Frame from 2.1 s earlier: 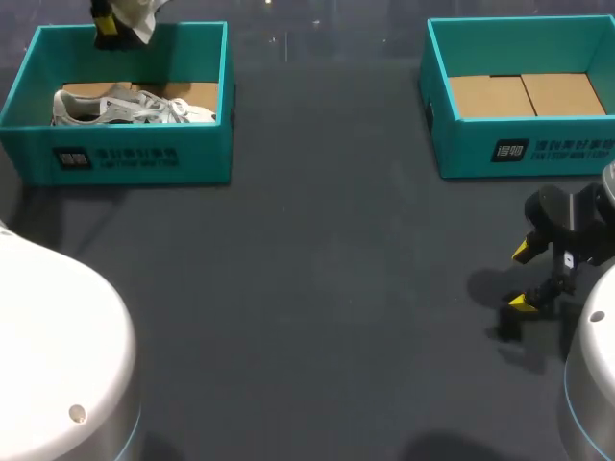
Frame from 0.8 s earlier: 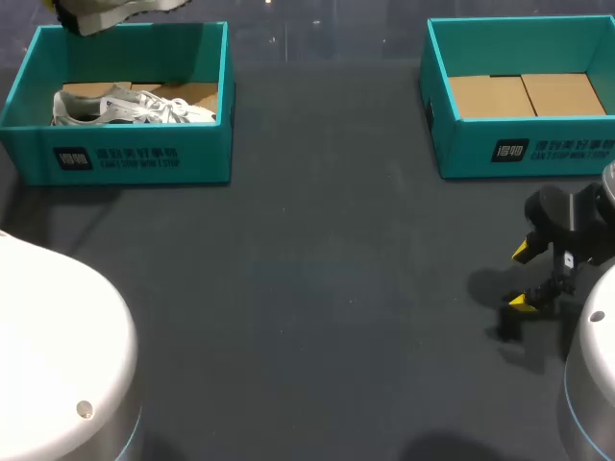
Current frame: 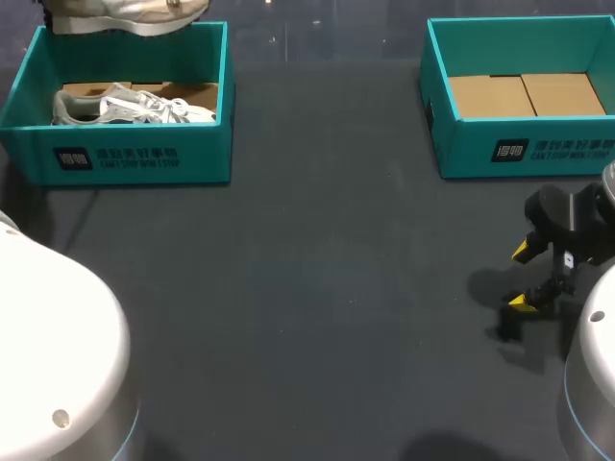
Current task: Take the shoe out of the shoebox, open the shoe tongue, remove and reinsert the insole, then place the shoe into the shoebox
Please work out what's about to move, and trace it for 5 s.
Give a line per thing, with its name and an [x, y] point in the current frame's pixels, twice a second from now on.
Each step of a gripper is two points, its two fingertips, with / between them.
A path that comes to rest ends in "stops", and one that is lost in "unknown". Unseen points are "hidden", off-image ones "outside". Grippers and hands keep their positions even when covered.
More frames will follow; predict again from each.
beige sneaker: [127, 2] [127, 10] [129, 38] [129, 52] [134, 63] [140, 74] [141, 79] stops
robot's left gripper: outside [45, 9]/[36, 7] [56, 38]/[47, 37] [55, 50]/[46, 48] [67, 62]/[58, 61] [75, 75]/[67, 73] [78, 85]/[67, 83] [91, 72]/[53, 68] [80, 47]/[36, 44] [70, 52]/[24, 46] [76, 88]/[29, 81]

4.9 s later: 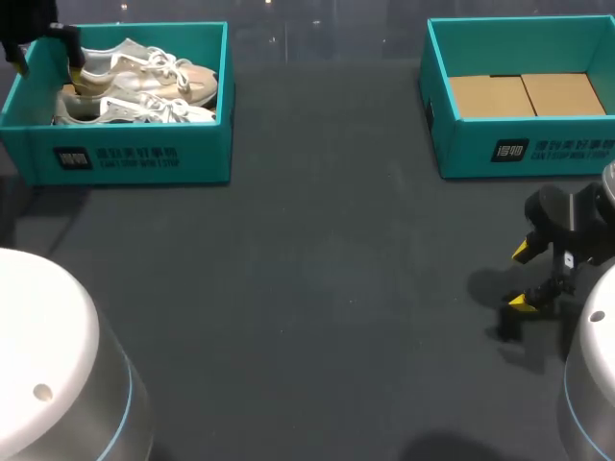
white and navy sneaker: [133, 119] [133, 119] [133, 119] [133, 119] [127, 99] [121, 73] [115, 47] [155, 71] [206, 107] [258, 157] [299, 210]
robot's left gripper: [74, 82]/[27, 76] [82, 106]/[39, 101] [84, 118]/[46, 114] [79, 127]/[53, 125] [62, 124]/[55, 123] [46, 101]/[40, 99] [30, 54]/[23, 53] [50, 38]/[42, 36] [104, 87]/[96, 85] [163, 163]/[155, 161] [204, 219]/[196, 217]

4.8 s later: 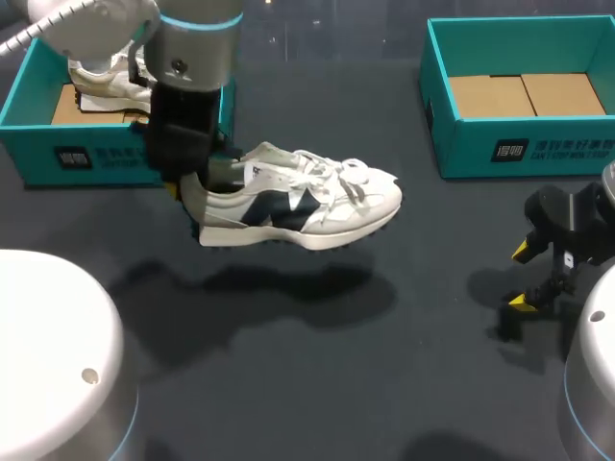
white and navy sneaker: [290, 199] [312, 228] [335, 268] [361, 300] [368, 307] stops
robot's left gripper: [188, 201]/[180, 199] [208, 222]/[199, 220] [237, 259]/[229, 257] [266, 285]/[258, 282] [275, 288]/[268, 285] [284, 290]/[266, 284] [305, 281]/[250, 269] [267, 253]/[208, 253] [232, 238]/[175, 258] [224, 235]/[179, 270] [213, 235]/[183, 276]

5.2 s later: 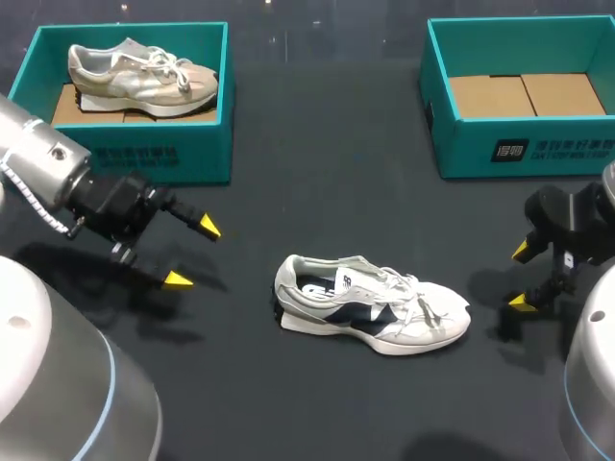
robot's left gripper: [215, 243]/[191, 286] [211, 254]/[195, 300] [210, 268]/[193, 313] [219, 267]/[207, 312] [237, 264]/[228, 309] [255, 268]/[246, 311] [276, 270]/[266, 312] [288, 273]/[277, 315] [302, 276]/[290, 318] [314, 279]/[303, 320] [324, 282]/[313, 324]

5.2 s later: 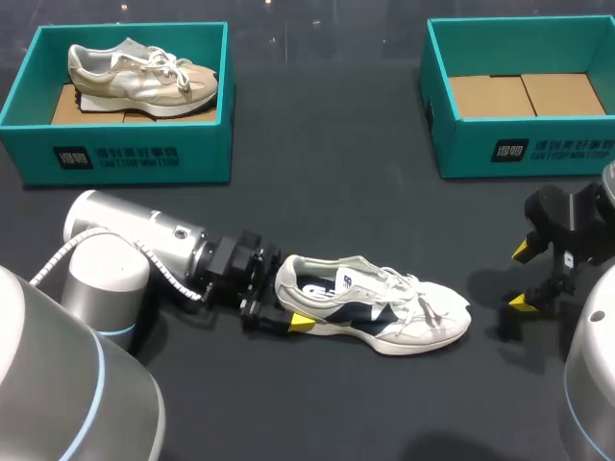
robot's right gripper: [514, 308]/[516, 266] [514, 308]/[516, 266] [514, 308]/[516, 266] [507, 300]/[516, 262] [446, 293]/[482, 268] [416, 290]/[466, 273] [363, 287]/[419, 272] [326, 285]/[386, 280] [317, 282]/[375, 276] [323, 279]/[378, 271] [328, 287]/[381, 276]

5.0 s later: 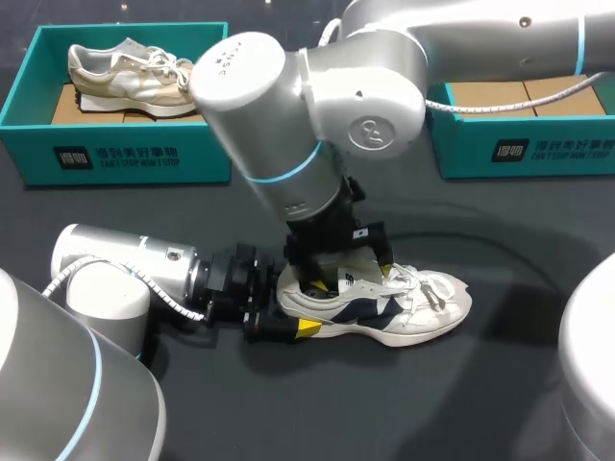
robot's right gripper: [328, 287]/[381, 276] [339, 294]/[381, 282] [350, 291]/[375, 283] [376, 282]/[378, 281] [397, 280]/[399, 280] [416, 282]/[418, 282] [442, 282]/[444, 283] [451, 290]/[458, 291] [442, 277]/[492, 279] [417, 252]/[466, 236] [370, 235]/[384, 223]

